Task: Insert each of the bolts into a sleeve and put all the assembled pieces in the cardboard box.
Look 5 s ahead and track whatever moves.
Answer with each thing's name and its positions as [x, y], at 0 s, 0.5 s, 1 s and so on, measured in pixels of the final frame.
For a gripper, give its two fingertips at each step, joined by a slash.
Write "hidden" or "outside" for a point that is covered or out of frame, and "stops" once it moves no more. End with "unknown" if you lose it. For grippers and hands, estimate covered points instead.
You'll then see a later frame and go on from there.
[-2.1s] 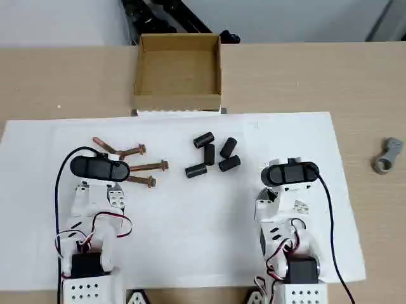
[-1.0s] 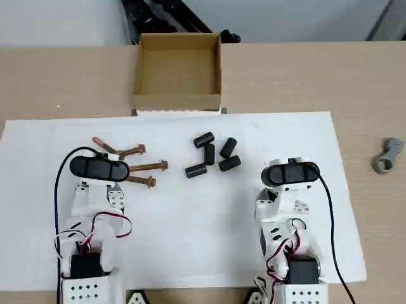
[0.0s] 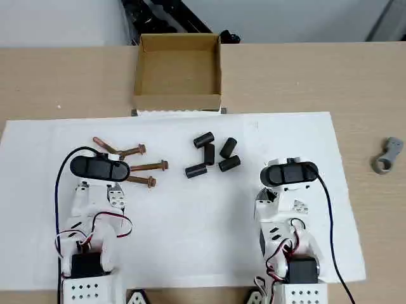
left gripper: [110, 174]/[115, 174] [106, 174]/[111, 174] [97, 174]/[102, 174] [89, 168]/[94, 168] [87, 150]/[91, 151] [92, 143]/[100, 143] [93, 151]/[107, 147] [92, 155]/[108, 148] [92, 149]/[102, 152] [99, 141]/[95, 157] [110, 139]/[107, 155]
right gripper: [267, 181]/[271, 180] [264, 182]/[272, 180] [260, 186]/[278, 181] [258, 185]/[282, 175] [249, 177]/[271, 166] [233, 171]/[253, 161] [229, 169]/[248, 160] stops

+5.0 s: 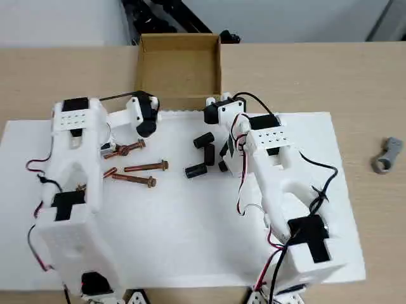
copper flange bolt: [110, 145] [114, 145] [117, 145] [109, 154] [102, 163] [97, 168] [95, 169] [94, 168] [93, 165] [65, 170] hidden
copper flange bolt: [125, 149] [125, 148] [124, 147] [126, 152] [127, 157] stops
left gripper: [110, 139]/[107, 155] [109, 140]/[107, 153] [109, 140]/[108, 152] [98, 145]/[98, 158] [87, 150]/[89, 163] [87, 155]/[90, 169] [95, 160]/[97, 175] [95, 161]/[97, 174] [95, 161]/[97, 170] [65, 161]/[69, 167] [48, 150]/[55, 153]
right gripper: [228, 170]/[247, 161] [228, 170]/[247, 161] [228, 170]/[247, 161] [227, 169]/[245, 161] [225, 169]/[244, 161] [224, 169]/[243, 161] [223, 169]/[242, 161] [223, 168]/[242, 160] [221, 166]/[240, 159] [207, 150]/[226, 149] [195, 149]/[216, 152]

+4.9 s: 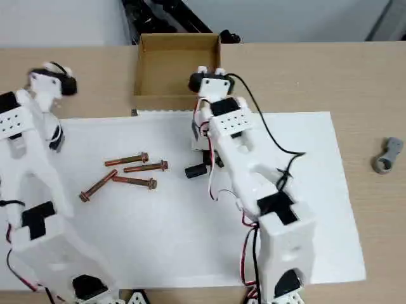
copper flange bolt: hidden hidden hidden hidden hidden hidden [43, 110] [67, 109] [102, 89] [129, 84] [150, 98]
black cylindrical sleeve: [208, 155] [205, 156] [203, 158] [200, 161] [199, 162] [199, 162] hidden [208, 158] [202, 157] [197, 157] [196, 159]
black cylindrical sleeve: [196, 170] [196, 170] [196, 171] [198, 179] [199, 182] [199, 182] [199, 182] [199, 182] [199, 182] hidden hidden
left gripper: [48, 149]/[55, 152] [46, 155]/[54, 156] [47, 157]/[54, 159] [47, 157]/[55, 159] [47, 157]/[55, 159] [45, 145]/[53, 146] [39, 114]/[49, 114] [62, 105]/[72, 105] [97, 82]/[107, 83] [123, 75]/[135, 77] [143, 88]/[156, 90]
right gripper: [196, 149]/[216, 152] [192, 148]/[214, 151] [190, 149]/[213, 152] [181, 162]/[207, 160] [183, 165]/[205, 161] [188, 161]/[202, 157] [182, 153]/[197, 149] [194, 162]/[209, 154] [196, 165]/[210, 156] [191, 164]/[205, 154] [189, 165]/[203, 155]

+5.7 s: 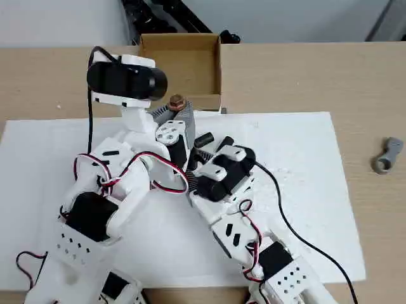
copper flange bolt: [178, 117] [180, 119] [181, 122] [182, 127] [183, 131] [184, 134] hidden [188, 145] hidden hidden [207, 67]
black cylindrical sleeve: [193, 161] [190, 163] [190, 163] [190, 163] [190, 163] [190, 163] hidden [188, 147] hidden hidden [207, 63]
left gripper: [172, 107]/[185, 110] [173, 109]/[185, 112] [175, 111]/[188, 115] [176, 116]/[189, 119] [177, 120]/[190, 123] [178, 126]/[197, 130] [168, 122]/[196, 128] [132, 106]/[152, 108] [105, 104]/[111, 105] [104, 111]/[111, 111] [103, 117]/[110, 118]
right gripper: [187, 167]/[200, 155] [184, 168]/[197, 156] [184, 168]/[197, 156] [184, 168]/[197, 156] [184, 168]/[197, 156] [184, 168]/[197, 156] [182, 161]/[196, 150] [179, 127]/[194, 118] [182, 86]/[196, 79] [191, 75]/[205, 70] [200, 63]/[214, 61]

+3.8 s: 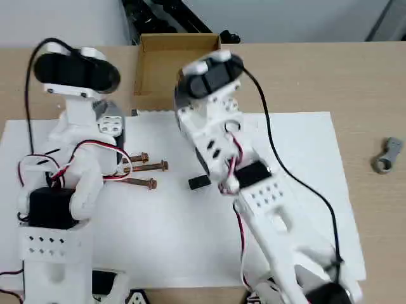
copper flange bolt: [147, 167] [147, 167] [147, 167] [147, 167] [147, 167] [147, 167] [147, 167] [147, 167] [147, 171] [146, 176] [146, 179]
black cylindrical sleeve: hidden hidden [207, 63] [207, 66] [206, 70] stops
left gripper: [105, 102]/[112, 103] [105, 108]/[111, 109] [104, 115]/[111, 115] [104, 122]/[114, 123] [105, 134]/[118, 137] [105, 156]/[122, 160] [116, 161]/[131, 171] [121, 153]/[133, 166] [123, 153]/[135, 165] stops
right gripper: [178, 91]/[193, 83] [188, 79]/[202, 74] [197, 68]/[210, 64] [200, 63]/[217, 61] [203, 71]/[224, 68] [213, 89]/[235, 85] [230, 129]/[254, 123] [248, 172]/[273, 161] [249, 189]/[274, 177] [250, 196]/[275, 184] [244, 194]/[269, 187]

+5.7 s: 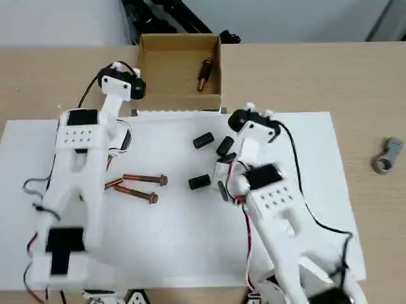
copper flange bolt: [112, 153] [106, 157] [105, 165] stops
black cylindrical sleeve: [199, 182] [199, 182] [199, 182] [197, 184] [200, 186] [202, 188] [206, 201] [207, 200] [207, 198] hidden hidden
black cylindrical sleeve: [228, 161] hidden hidden hidden hidden hidden hidden hidden hidden [220, 155] [220, 155]
left gripper: [110, 146]/[118, 149] [102, 151]/[111, 153] [101, 159]/[110, 161] stops
right gripper: [215, 184]/[237, 191] [197, 174]/[216, 184] [189, 177]/[207, 189] [191, 182]/[207, 190] [190, 183]/[209, 186] [190, 184]/[210, 183] [193, 195]/[213, 191] [192, 193]/[213, 188] [192, 194]/[213, 193] [192, 201]/[214, 203] [192, 201]/[214, 203]

